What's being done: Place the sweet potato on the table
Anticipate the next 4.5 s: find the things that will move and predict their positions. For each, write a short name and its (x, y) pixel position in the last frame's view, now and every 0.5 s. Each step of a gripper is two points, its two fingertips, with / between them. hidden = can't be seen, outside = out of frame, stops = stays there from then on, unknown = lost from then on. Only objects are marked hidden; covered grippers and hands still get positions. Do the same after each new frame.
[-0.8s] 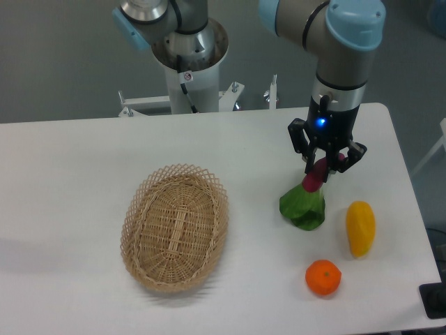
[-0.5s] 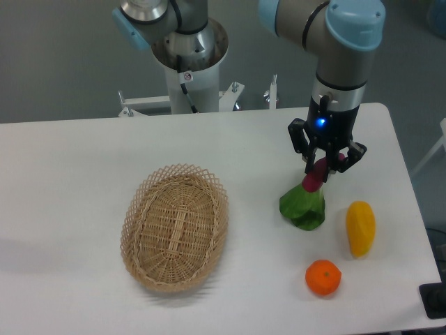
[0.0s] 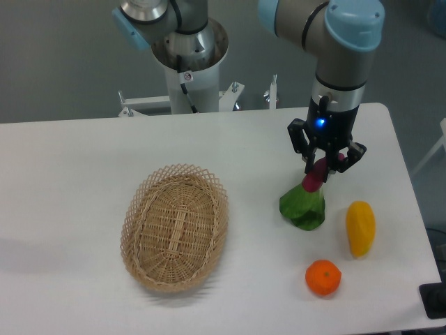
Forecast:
purple sweet potato: (321, 171) (320, 172) (317, 183) (301, 216) (285, 248) (275, 268) stops
gripper: (322, 179)/(309, 173) (322, 179)/(308, 173) (321, 188)/(307, 182) (302, 221)/(289, 218) (289, 262)/(276, 258) (279, 275)/(267, 270) (286, 276)/(259, 266) (305, 267)/(265, 254) (373, 204)/(328, 193) (385, 153)/(345, 133)

